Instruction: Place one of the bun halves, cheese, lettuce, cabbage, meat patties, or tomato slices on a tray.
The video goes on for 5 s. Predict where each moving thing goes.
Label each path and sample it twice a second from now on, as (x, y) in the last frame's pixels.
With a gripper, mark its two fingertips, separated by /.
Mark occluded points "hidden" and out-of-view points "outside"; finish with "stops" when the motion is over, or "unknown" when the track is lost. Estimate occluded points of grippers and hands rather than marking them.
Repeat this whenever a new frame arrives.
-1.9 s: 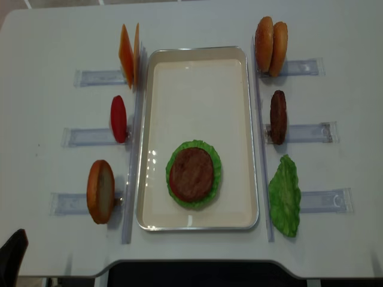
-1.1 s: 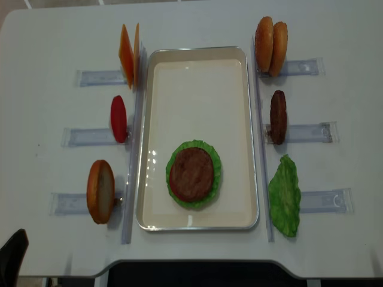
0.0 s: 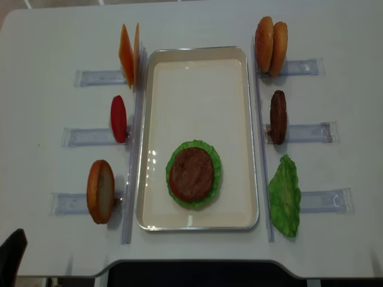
black robot gripper: (0, 251)/(22, 230) (0, 231)/(26, 210) (3, 154)/(34, 141) (1, 58)/(39, 56) (19, 14)/(56, 11) (36, 14)/(70, 12) (43, 18)/(77, 15) (76, 16)/(109, 15) (102, 27)/(134, 28) (116, 38)/(146, 36) (125, 45)/(153, 44)

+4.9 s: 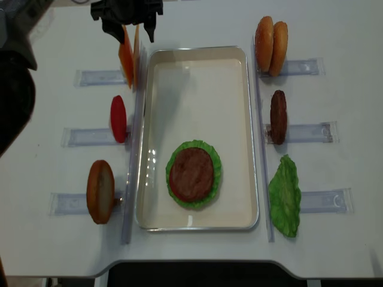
orange cheese slice: (136, 57) (136, 57) (136, 57) (136, 57) (136, 57) (137, 53) (138, 52) (141, 50) (143, 43) (146, 36) (148, 28)
black robot gripper: (124, 44)/(153, 42) (129, 49)/(153, 48) (132, 54)/(153, 53) (128, 54)/(147, 55) (132, 49)/(141, 50) (135, 41)/(139, 42) (137, 40)/(141, 40) (140, 37)/(143, 38) (140, 29)/(143, 29) (138, 19)/(141, 18) (137, 9)/(140, 7)

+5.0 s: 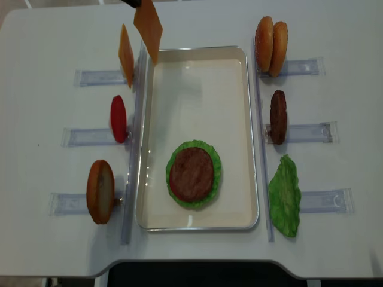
orange cheese slice: (148, 27) (162, 48) (175, 68) (194, 86) (211, 100) (219, 119) (213, 148) (212, 169) (208, 168) (204, 167) (203, 168)
black robot gripper: (136, 8)/(140, 6) (150, 28)/(154, 26) (164, 49)/(168, 47) (184, 68)/(188, 65) (202, 83)/(206, 80) (210, 103)/(214, 100) (203, 134)/(207, 131) (201, 157)/(205, 154) (197, 157)/(201, 154) (193, 157)/(197, 154) (191, 157)/(195, 154)

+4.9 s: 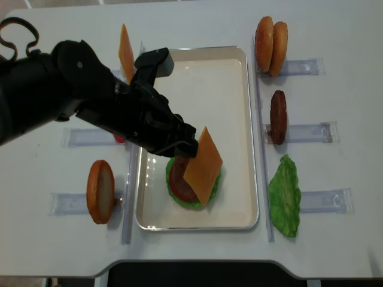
orange cheese slice: (203, 168) (201, 169) (199, 170) (197, 171) (194, 172) (192, 172) (191, 172) (189, 175) stops
black robot gripper: (191, 157)/(196, 154) (189, 158)/(193, 155) (186, 159)/(190, 156) (183, 160)/(187, 157) (179, 160)/(183, 157) (176, 161)/(180, 157) (174, 161)/(178, 157) (171, 161)/(177, 157) (169, 161)/(180, 160) (166, 160)/(182, 163) (132, 148)/(161, 156)

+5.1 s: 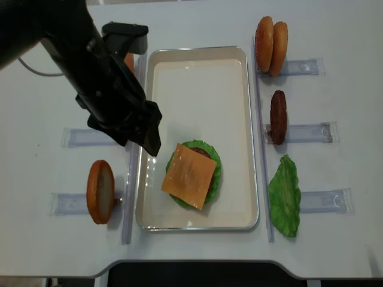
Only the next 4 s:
black robot gripper: (124, 145)/(156, 155) (97, 125)/(131, 134) (26, 99)/(63, 98) (10, 115)/(32, 114) (0, 156)/(11, 149) (0, 220)/(15, 201) (1, 249)/(27, 228) (2, 254)/(27, 232) (0, 252)/(20, 231)

